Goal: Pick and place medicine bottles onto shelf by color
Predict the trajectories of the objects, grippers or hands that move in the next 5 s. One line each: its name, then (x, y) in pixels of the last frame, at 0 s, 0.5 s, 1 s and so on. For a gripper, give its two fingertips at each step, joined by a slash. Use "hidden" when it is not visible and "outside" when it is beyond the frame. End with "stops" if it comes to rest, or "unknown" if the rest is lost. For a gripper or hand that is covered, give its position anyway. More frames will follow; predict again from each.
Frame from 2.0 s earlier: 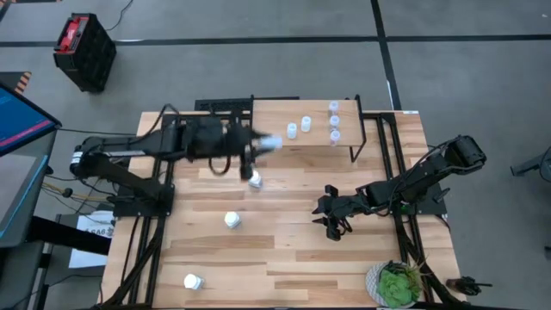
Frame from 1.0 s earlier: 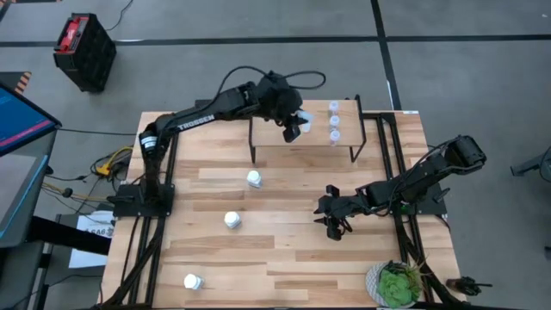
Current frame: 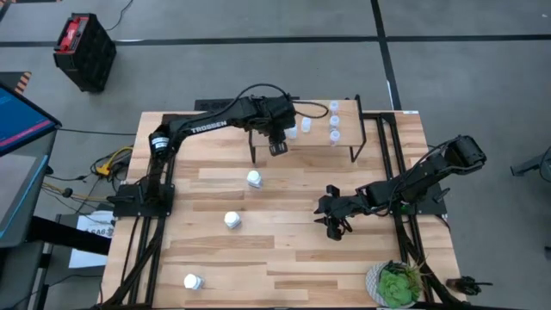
small white medicine bottle: (292, 132) (300, 132) (302, 133) stops
robot's left gripper: (280, 129)/(282, 135) (289, 125)/(290, 131) (292, 125)/(293, 131) (294, 125)/(296, 131) (288, 118)/(290, 124) (281, 121)/(284, 129) (282, 122)/(285, 131) (280, 119)/(281, 129) (277, 126)/(278, 135) (279, 128)/(279, 138) (279, 130)/(280, 139)

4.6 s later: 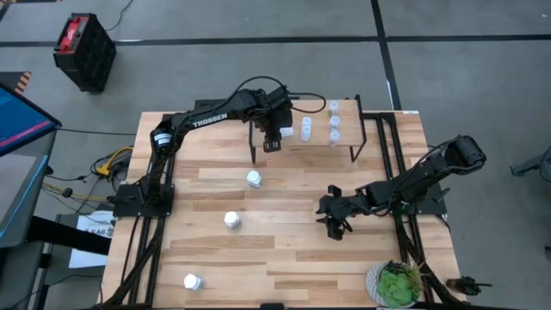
robot's left gripper: (279, 128)/(279, 138) (280, 132)/(280, 141) (280, 129)/(282, 138) (281, 130)/(282, 139) (283, 132)/(283, 142) (285, 130)/(285, 140) (284, 131)/(284, 140) (285, 130)/(286, 139) (281, 130)/(282, 136) (269, 125)/(268, 131) (269, 121)/(265, 126)

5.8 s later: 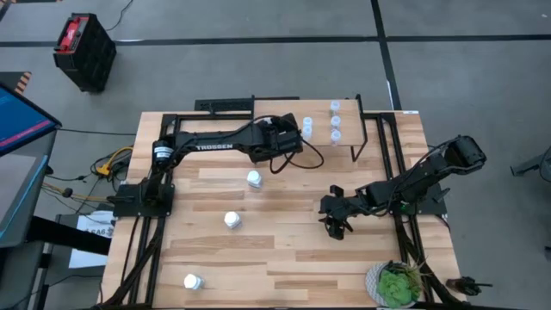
robot's left gripper: (272, 117)/(266, 119) (278, 127)/(271, 129) (278, 121)/(271, 123) (277, 120)/(271, 122) (278, 122)/(272, 124) (281, 122)/(271, 125) (281, 122)/(271, 125) (282, 116)/(272, 120) (283, 104)/(273, 109) (257, 88)/(255, 100) (259, 125)/(261, 136)

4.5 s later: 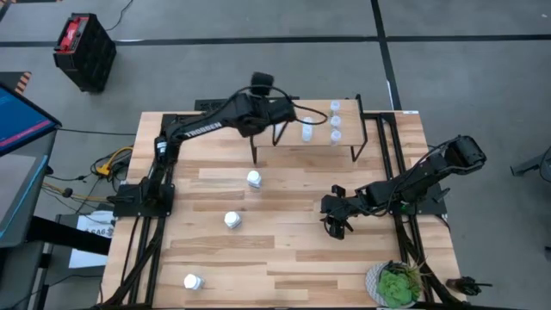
small white medicine bottle: hidden (277, 128) (279, 128) (281, 128) (285, 127) (288, 125) (289, 124) (297, 123) (303, 122) stops
robot's left gripper: (259, 87)/(256, 98) (258, 123)/(260, 135) (264, 126)/(266, 137) (276, 122)/(279, 132) (282, 119)/(284, 130) (282, 112)/(284, 124) (275, 115)/(278, 126) (286, 113)/(289, 124) (294, 111)/(297, 121) (284, 112)/(286, 123) (263, 131)/(264, 142)

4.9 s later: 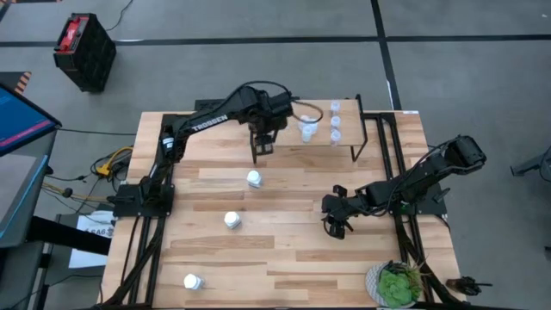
white bottle with blue label: (254, 179) (254, 179) (254, 179) (254, 179) (251, 184) (249, 189) (247, 191) (250, 194) (255, 198) (254, 197) (264, 208)
robot's left gripper: (264, 128)/(266, 139) (258, 132)/(260, 143) (223, 158)/(222, 170) (236, 173)/(235, 184) (255, 171)/(254, 182) (254, 174)/(252, 184) (243, 182)/(241, 192) (245, 191)/(243, 201) (251, 187)/(247, 197) (248, 181)/(245, 191) (260, 196)/(257, 206)

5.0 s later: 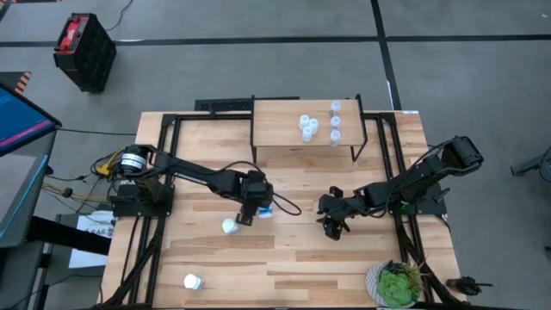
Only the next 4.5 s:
white bottle with blue label: (264, 208) (267, 209) (266, 210) (273, 209) (280, 210) stops
robot's left gripper: (260, 196)/(257, 206) (264, 197)/(261, 208) (265, 191)/(258, 198) (267, 195)/(259, 201) (267, 201)/(261, 209) stops
robot's right gripper: (316, 222)/(317, 214) (316, 222)/(317, 214) (316, 222)/(317, 214) (317, 222)/(318, 214) (313, 221)/(314, 213) (293, 222)/(295, 216) (285, 216)/(287, 211) stops

